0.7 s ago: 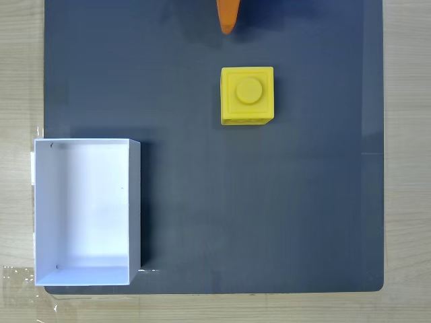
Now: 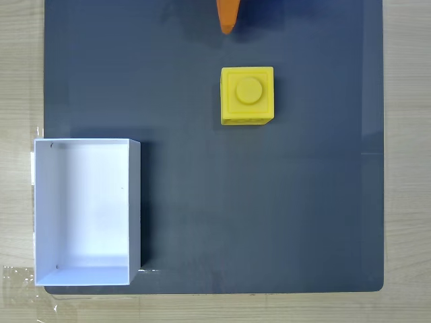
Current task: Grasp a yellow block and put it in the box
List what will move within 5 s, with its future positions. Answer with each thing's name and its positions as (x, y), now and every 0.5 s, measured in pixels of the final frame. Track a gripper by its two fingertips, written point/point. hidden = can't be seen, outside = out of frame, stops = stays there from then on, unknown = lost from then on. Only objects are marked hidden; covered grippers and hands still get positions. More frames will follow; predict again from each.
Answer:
yellow block: (247, 96) (247, 96) (247, 96) (247, 96) (247, 96) (247, 96) (245, 95) (254, 191) (169, 231) (59, 250) (76, 244)
gripper: (228, 36)/(229, 36) (229, 40)/(230, 40) (249, 41)/(250, 42) (245, 53)/(263, 108) (237, 55)/(255, 124) (237, 69)/(253, 131) (243, 78)/(251, 105) (262, 167)/(273, 198) (70, 258)/(49, 297) (74, 231)/(58, 261) (95, 215)/(85, 250)

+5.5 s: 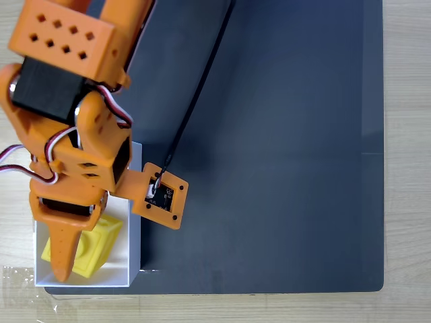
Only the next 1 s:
gripper: (97, 203)/(79, 265) (106, 174)/(103, 179) (207, 36)/(207, 37)

